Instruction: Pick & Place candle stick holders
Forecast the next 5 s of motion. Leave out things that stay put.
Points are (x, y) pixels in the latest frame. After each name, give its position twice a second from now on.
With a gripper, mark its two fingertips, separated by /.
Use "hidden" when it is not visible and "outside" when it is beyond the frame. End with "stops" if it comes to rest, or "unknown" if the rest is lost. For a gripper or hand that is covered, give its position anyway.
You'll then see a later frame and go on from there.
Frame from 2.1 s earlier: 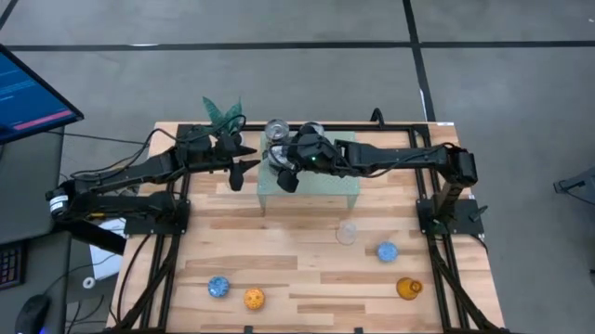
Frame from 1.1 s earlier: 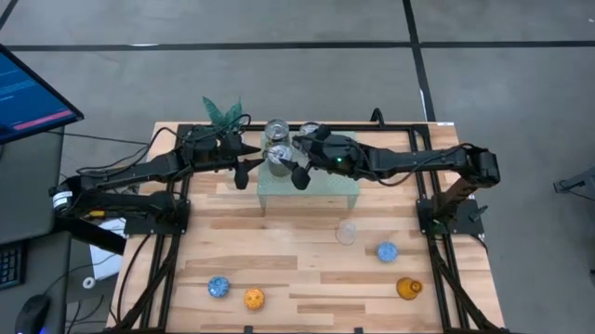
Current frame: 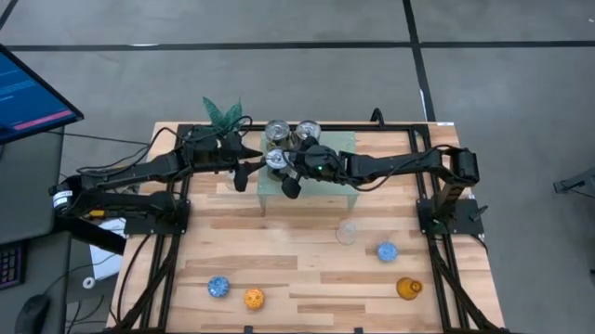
silver metal candle holder: (277, 165) (272, 170) (267, 173) (271, 172) (277, 172) (281, 176) (284, 176) (305, 161) (340, 136) stops
left gripper: (267, 162)/(264, 154) (266, 168)/(264, 160) (266, 169)/(265, 161) (264, 169)/(262, 161) (268, 178)/(264, 168) (272, 178)/(269, 169) (272, 178)/(270, 168) (266, 171)/(263, 162) (255, 161)/(253, 151) (253, 159)/(251, 149) (252, 155)/(249, 146)
right gripper: (271, 172)/(283, 152) (271, 178)/(281, 160) (271, 183)/(277, 163) (273, 181)/(281, 162) (273, 182)/(284, 161) (274, 186)/(284, 165) (275, 186)/(285, 165) (296, 170)/(307, 150) (330, 143)/(342, 126) (333, 140)/(348, 124) (332, 140)/(350, 124)

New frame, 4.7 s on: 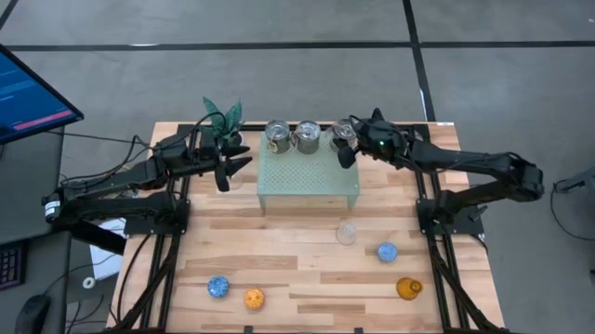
left gripper: (253, 158)/(250, 148) (252, 154)/(249, 145) (253, 157)/(247, 146) (237, 159)/(226, 148) (232, 167)/(222, 157) (232, 175)/(222, 168) (232, 183)/(222, 175) (233, 181)/(223, 175) (234, 180)/(225, 173) (236, 176)/(226, 169) (238, 174)/(227, 167)
right gripper: (333, 140)/(350, 124) (332, 140)/(350, 124) (337, 141)/(352, 119) (350, 129)/(366, 107) (359, 132)/(375, 109) (365, 138)/(380, 115) stops

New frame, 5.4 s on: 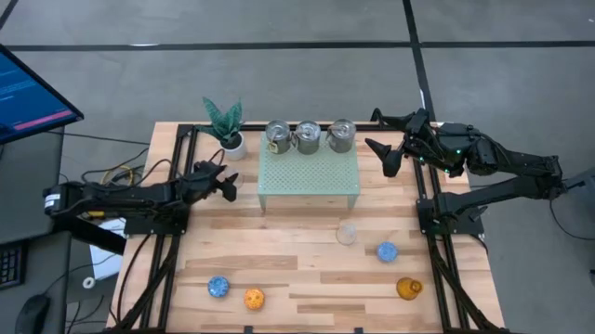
clear glass candlestick holder: (232, 179) (232, 179) (236, 174) (239, 164) (243, 152) (267, 160) (275, 163) (276, 160) (278, 165) stops
left gripper: (239, 173)/(228, 165) (237, 172)/(230, 168) (243, 168)/(235, 164) (245, 160)/(237, 155) (247, 149)/(239, 145) (274, 159)/(266, 153) (281, 162)/(273, 156) (282, 159)/(274, 153) (285, 162)/(277, 156) (285, 164)/(276, 155) (285, 165)/(274, 152)

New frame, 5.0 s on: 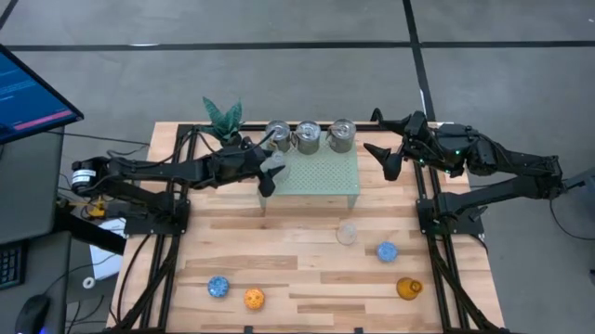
clear glass candlestick holder: (347, 233) (347, 233) (347, 233) (347, 233) (347, 233) (347, 232) (342, 224) (331, 203) (320, 181) (313, 169) (313, 169)
left gripper: (285, 165)/(274, 152) (270, 167)/(260, 150) (262, 163)/(252, 146) (254, 158)/(244, 141) (251, 157)/(241, 139) (251, 156)/(240, 139) (248, 155)/(238, 139) (242, 154)/(232, 138) (237, 153)/(227, 138) stops
right gripper: (363, 144)/(378, 121) (373, 161)/(390, 144) (362, 194)/(378, 177) (351, 226)/(365, 211) (340, 235)/(356, 222) (336, 231)/(350, 221) (332, 223)/(345, 215) (320, 204)/(332, 195) (307, 184)/(320, 174) (301, 173)/(314, 160) (305, 173)/(318, 158)

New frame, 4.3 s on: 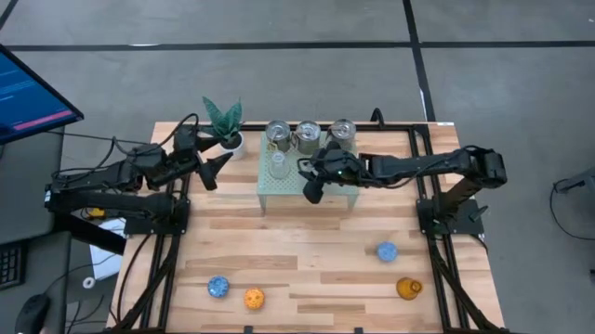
right gripper: (299, 173)/(312, 161) (303, 173)/(317, 159) (307, 173)/(321, 156) (311, 174)/(324, 155) (311, 174)/(324, 162) (311, 175)/(324, 169) (312, 175)/(325, 169) (315, 169)/(325, 164) (323, 175)/(332, 170) (369, 219)/(374, 206) (403, 272)/(403, 255)

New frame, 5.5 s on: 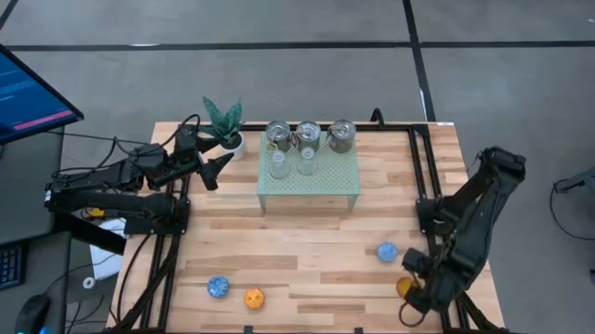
amber glass candlestick holder: (409, 289) (409, 289) (409, 289) (405, 289) (388, 279) (365, 264) (348, 238) (347, 210) (346, 181) (343, 165) (335, 166)
right gripper: (408, 290)/(410, 271) (404, 297)/(408, 277) (402, 295)/(407, 280) (399, 294)/(404, 281) (383, 285)/(389, 272) (360, 269)/(366, 257) (344, 243)/(350, 231) (347, 212)/(353, 201) (349, 182)/(355, 171) (347, 165)/(352, 154) (337, 168)/(341, 157)

